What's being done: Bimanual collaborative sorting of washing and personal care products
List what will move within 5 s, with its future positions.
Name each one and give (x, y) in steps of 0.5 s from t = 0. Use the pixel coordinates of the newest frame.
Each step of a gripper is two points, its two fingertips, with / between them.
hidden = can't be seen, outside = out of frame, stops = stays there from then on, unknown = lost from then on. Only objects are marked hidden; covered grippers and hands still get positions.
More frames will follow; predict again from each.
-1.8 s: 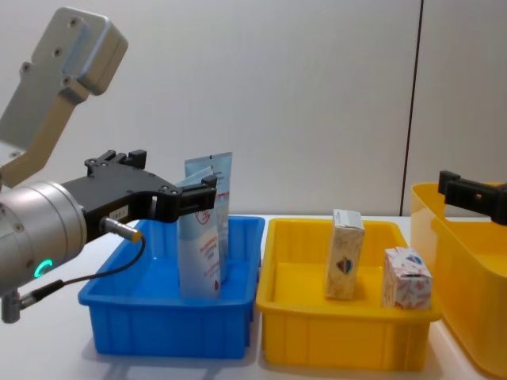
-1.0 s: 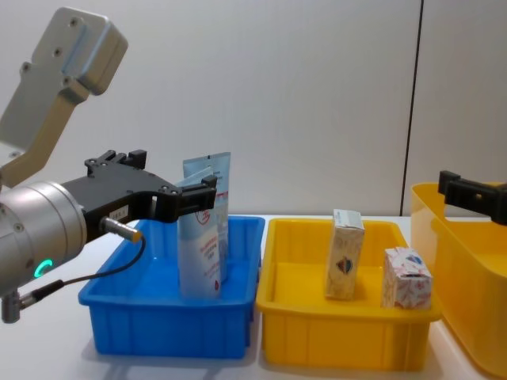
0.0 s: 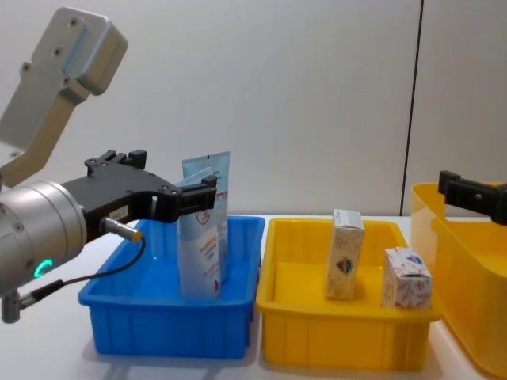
blue and white tube with red logo: (198, 237) (198, 237) (198, 237) (198, 237) (198, 237) (198, 237) (198, 236) (197, 235) (202, 218) (209, 189) (217, 161)
left gripper: (212, 191)/(139, 160) (211, 197)/(140, 170) (208, 207)/(138, 187) (200, 222)/(134, 210) (202, 234)/(139, 228) (214, 237)/(156, 235) (218, 239)/(170, 238) (219, 241)/(185, 240) (224, 222)/(194, 222) (230, 190)/(201, 190) (237, 158)/(209, 159)

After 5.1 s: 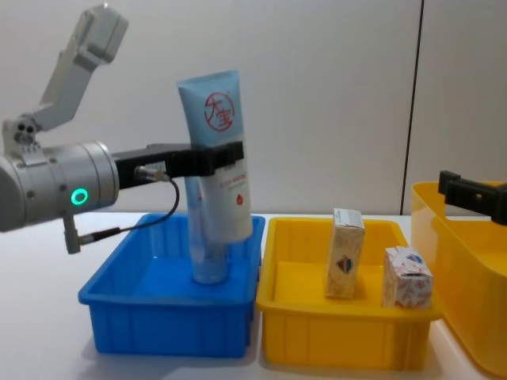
blue and white tube with red logo: (219, 155) (236, 142) (253, 128) (270, 115) (271, 114) (272, 113) (271, 115) (270, 118) (269, 121) (295, 120) (379, 97)
left gripper: (238, 151)/(210, 153) (257, 138)/(231, 140) (275, 125)/(251, 128) (294, 112)/(272, 116) (295, 111)/(272, 115) (296, 111)/(273, 115) (296, 111)/(273, 115) (295, 111)/(272, 115) (302, 110)/(265, 116) (309, 109)/(260, 116) (311, 109)/(260, 116)
right gripper: (444, 183)/(505, 176) (427, 181)/(491, 172) (410, 179)/(476, 167) (393, 177)/(460, 163) (340, 186)/(405, 165) (287, 195)/(349, 166) (259, 196)/(317, 167) (240, 193)/(292, 169) (235, 194)/(281, 173) (260, 191)/(305, 172) (340, 168)/(387, 152)

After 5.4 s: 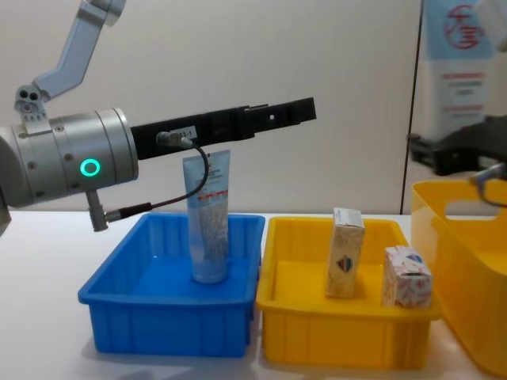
blue and white tube with red logo: (458, 75) hidden hidden hidden hidden (499, 258) (500, 263) stops
left gripper: (311, 108)/(260, 116) (311, 108)/(260, 116) (311, 108)/(260, 116) (311, 108)/(260, 116) (311, 108)/(260, 116) (311, 108)/(260, 116) (311, 108)/(260, 116) (309, 113)/(259, 118) (296, 144)/(242, 140) (274, 172)/(215, 159) (252, 179)/(188, 159)
right gripper: (414, 146)/(463, 132) outside outside outside outside outside outside outside (476, 173)/(505, 166) (444, 182)/(505, 176) (441, 196)/(505, 188)

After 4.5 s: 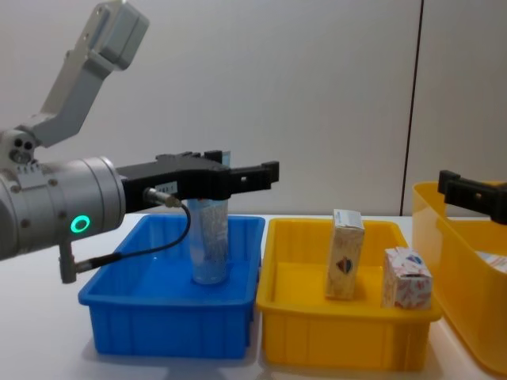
pink and white soap box: (406, 288) (406, 288) (406, 288) (406, 288) (406, 288) (406, 288) (406, 288) (406, 288) (406, 288) (404, 288) (395, 288)
left gripper: (274, 172)/(215, 159) (252, 179)/(188, 159) (229, 185)/(161, 160) (212, 191)/(139, 160) stops
right gripper: (444, 182)/(505, 176) (441, 196)/(505, 188) (438, 210)/(505, 201) (433, 231)/(505, 220) (409, 265)/(482, 252) (388, 279)/(462, 265) (380, 285)/(454, 271) (367, 289)/(443, 276) (356, 293)/(434, 281) (359, 293)/(426, 283) (370, 291)/(415, 285)

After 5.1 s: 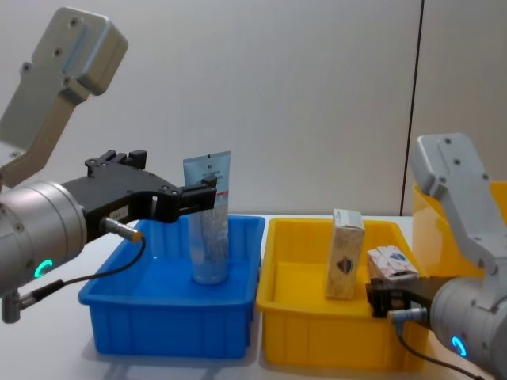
pink and white soap box: (392, 288) (382, 260) (426, 191) (470, 121) hidden hidden hidden hidden hidden hidden hidden
right gripper: (373, 291)/(413, 286) (365, 259)/(405, 256) (415, 182)/(447, 181) (466, 105)/(490, 105) outside outside outside outside outside outside outside

